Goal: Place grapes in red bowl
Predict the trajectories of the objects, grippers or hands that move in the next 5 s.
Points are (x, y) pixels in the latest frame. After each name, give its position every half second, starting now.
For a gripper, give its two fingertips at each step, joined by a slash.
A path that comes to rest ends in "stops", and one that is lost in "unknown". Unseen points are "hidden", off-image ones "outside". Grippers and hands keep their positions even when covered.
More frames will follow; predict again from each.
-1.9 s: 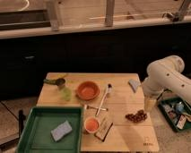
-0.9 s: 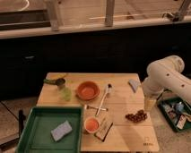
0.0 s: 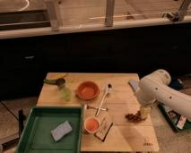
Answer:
bunch of purple grapes: (137, 117) (137, 117) (137, 117) (137, 117) (137, 117) (137, 117) (136, 116) (136, 116) (133, 113) (134, 110) (132, 104)
robot's right gripper: (144, 118)/(135, 97) (142, 120)/(133, 101) (141, 122)/(131, 103) (140, 122)/(131, 104) (139, 123)/(130, 104) (138, 123)/(130, 106) (138, 123)/(130, 107) (136, 121)/(130, 110) (135, 119)/(131, 112) (134, 111)/(133, 109) (132, 106)/(131, 105)

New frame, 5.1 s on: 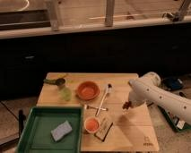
bunch of purple grapes: (131, 103) (128, 98) (123, 92) (116, 88) (114, 85) (112, 83) (110, 81) (108, 79) (106, 78) (104, 77) (103, 76)
robot's right gripper: (131, 105)/(131, 103) (128, 100)/(127, 98) (123, 94)/(122, 93) (118, 91)/(117, 89) (115, 88)/(114, 87) (113, 85)/(112, 84) (111, 84)/(110, 83) (109, 82)/(107, 81) (106, 81)/(105, 80) (105, 80)/(104, 79) (103, 79)/(102, 78)

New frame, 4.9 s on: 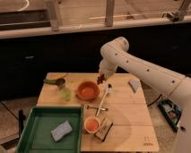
bunch of purple grapes: (103, 76) (101, 75) (100, 74) (98, 74) stops
robot's right gripper: (104, 79)/(102, 78) (102, 78)/(101, 78) (100, 78)/(99, 77) (98, 77)/(97, 76) (97, 77)/(96, 76) (97, 77)/(96, 76) (97, 77)/(96, 77) (97, 78)/(96, 77) (97, 78)/(96, 77) stops

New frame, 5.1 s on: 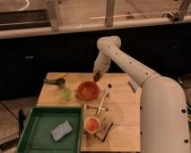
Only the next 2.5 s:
robot's right gripper: (98, 79)/(96, 78) (100, 80)/(94, 78) (100, 81)/(93, 78) (101, 81)/(93, 78) stops

